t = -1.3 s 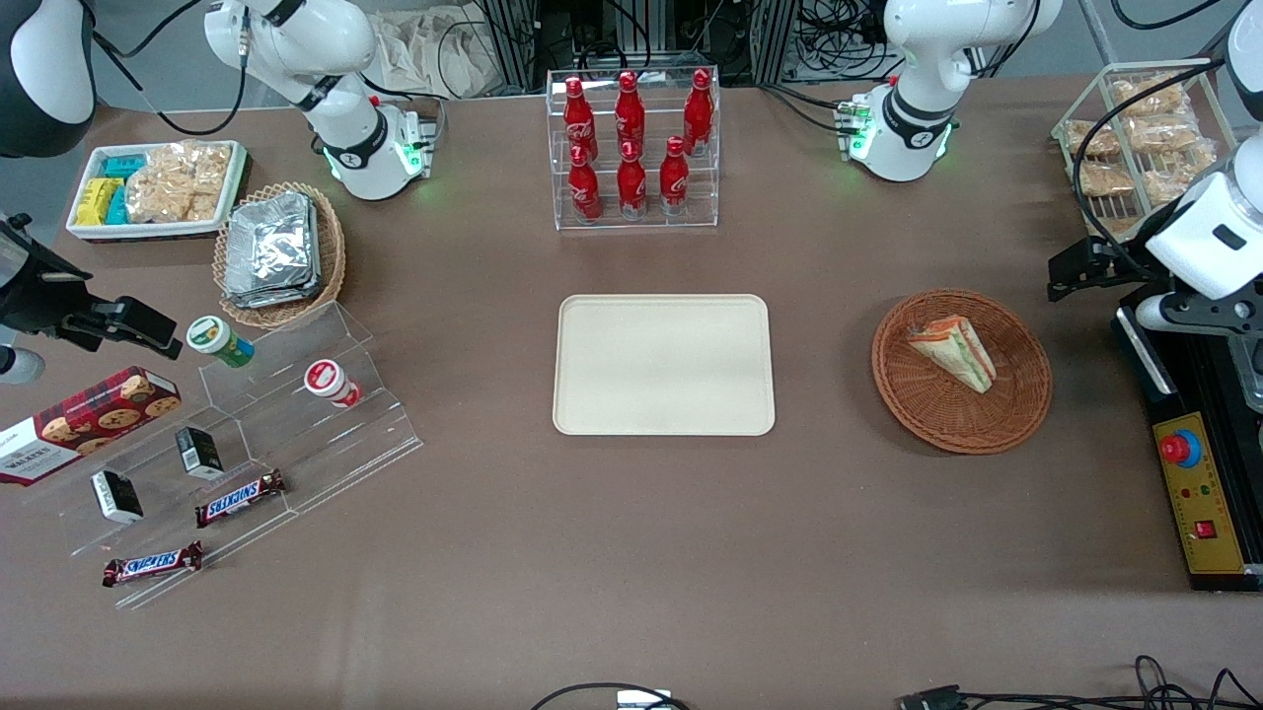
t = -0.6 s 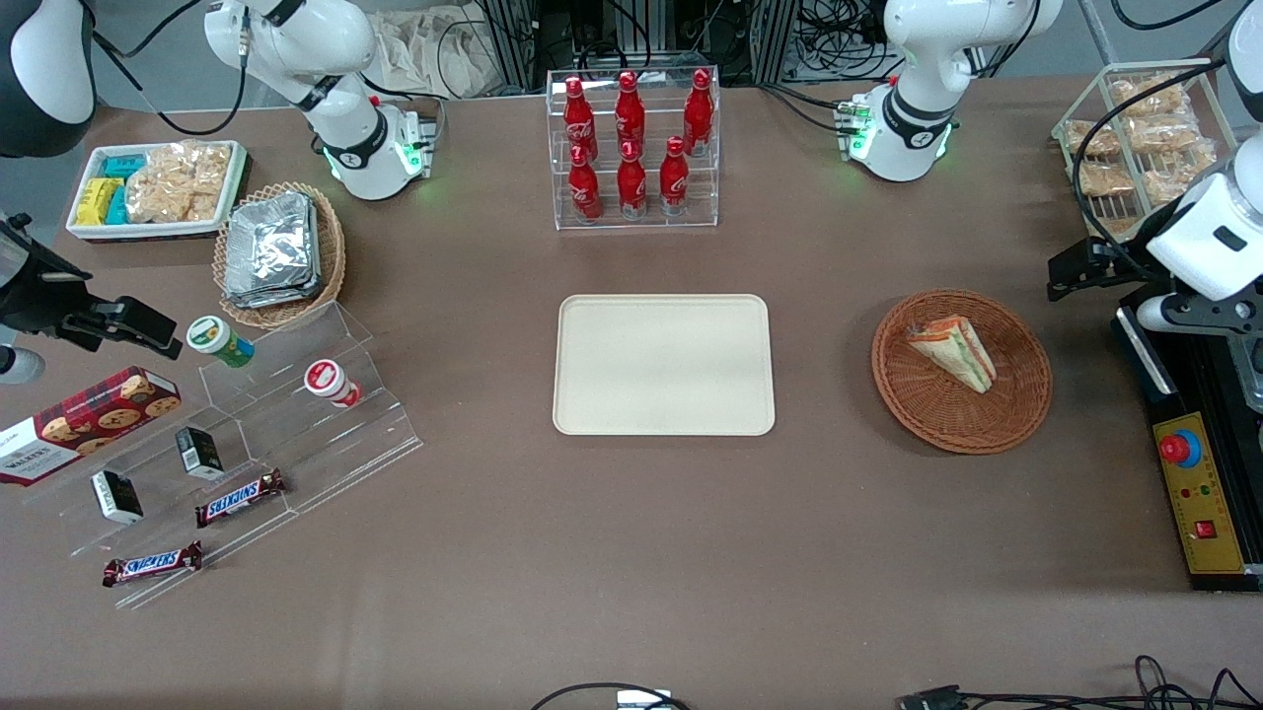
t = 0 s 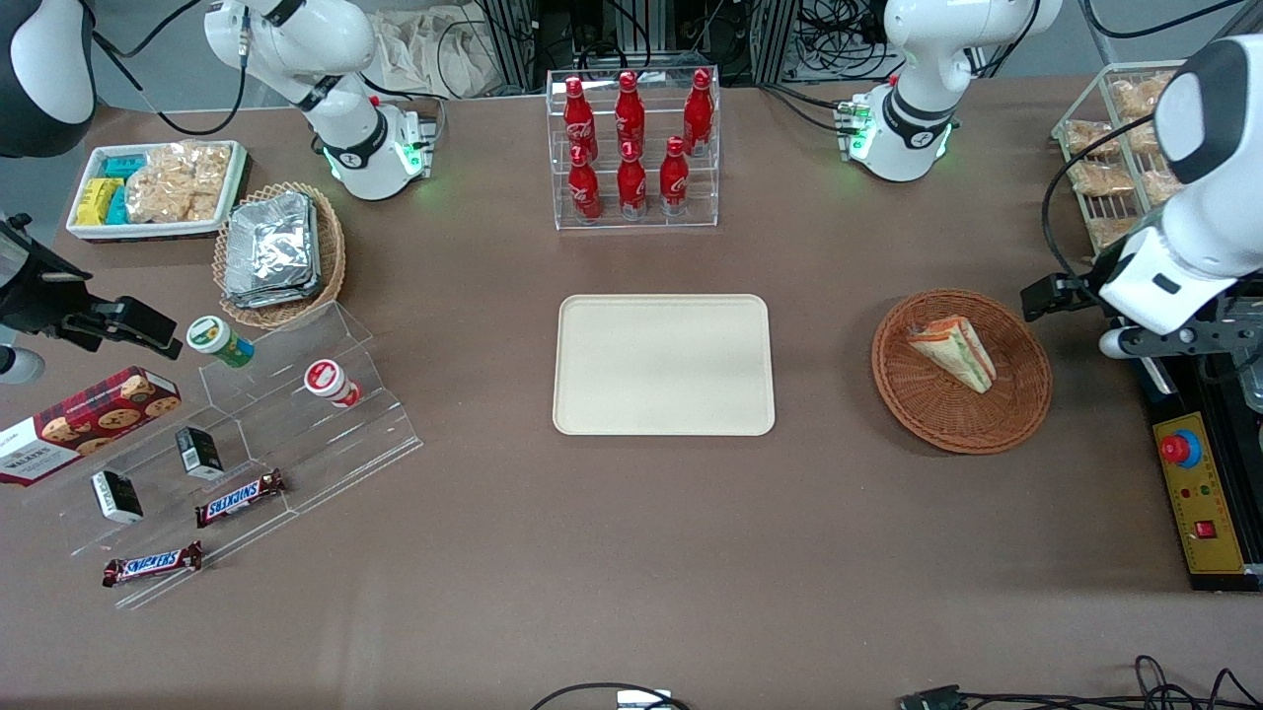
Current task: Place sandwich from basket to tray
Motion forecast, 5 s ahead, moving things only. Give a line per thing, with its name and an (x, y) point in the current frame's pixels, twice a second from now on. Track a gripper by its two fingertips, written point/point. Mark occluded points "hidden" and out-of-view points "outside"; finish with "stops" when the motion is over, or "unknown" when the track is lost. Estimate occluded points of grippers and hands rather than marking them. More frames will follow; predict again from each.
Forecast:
triangular sandwich: (955, 351) (955, 351) (955, 351) (955, 351) (955, 351) (955, 351) (956, 351) (967, 351) (981, 350) (949, 344) (868, 335)
gripper: (1030, 314)/(1103, 309) (992, 322)/(1052, 306) (979, 332)/(1032, 312) (961, 339)/(1008, 316) (944, 352)/(986, 328) (934, 355)/(973, 331) (941, 350)/(957, 340) (956, 342)/(970, 336) (974, 326)/(994, 324) (944, 320)/(963, 323) (872, 302)/(891, 308)

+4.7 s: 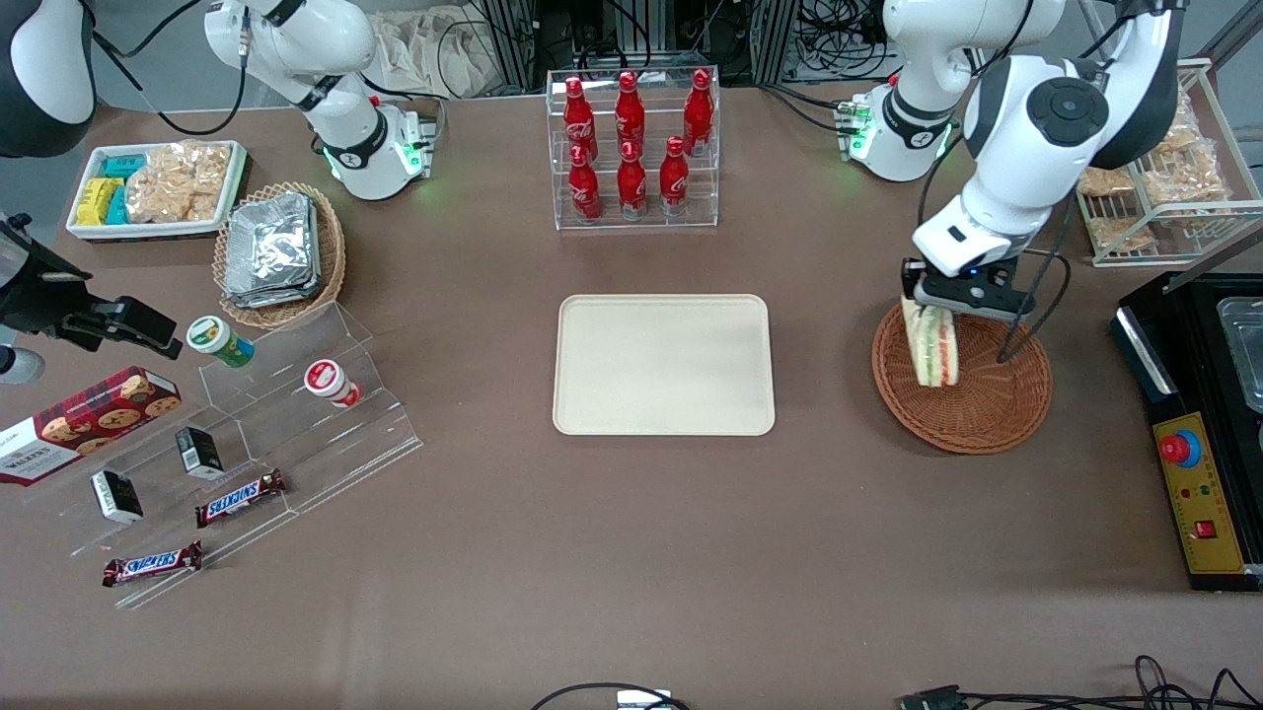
triangular sandwich: (931, 341) (839, 332) (758, 344) (730, 353) (722, 356) (719, 356) (720, 354) (720, 347) stops
gripper: (924, 314)/(943, 318) (832, 300)/(851, 306) (749, 308)/(766, 314) (724, 318)/(741, 323) (709, 319)/(724, 325) (712, 325)/(731, 331) (701, 323)/(750, 337) (749, 356)/(806, 361) (818, 391)/(882, 385) (888, 400)/(957, 391) (969, 388)/(1041, 379)

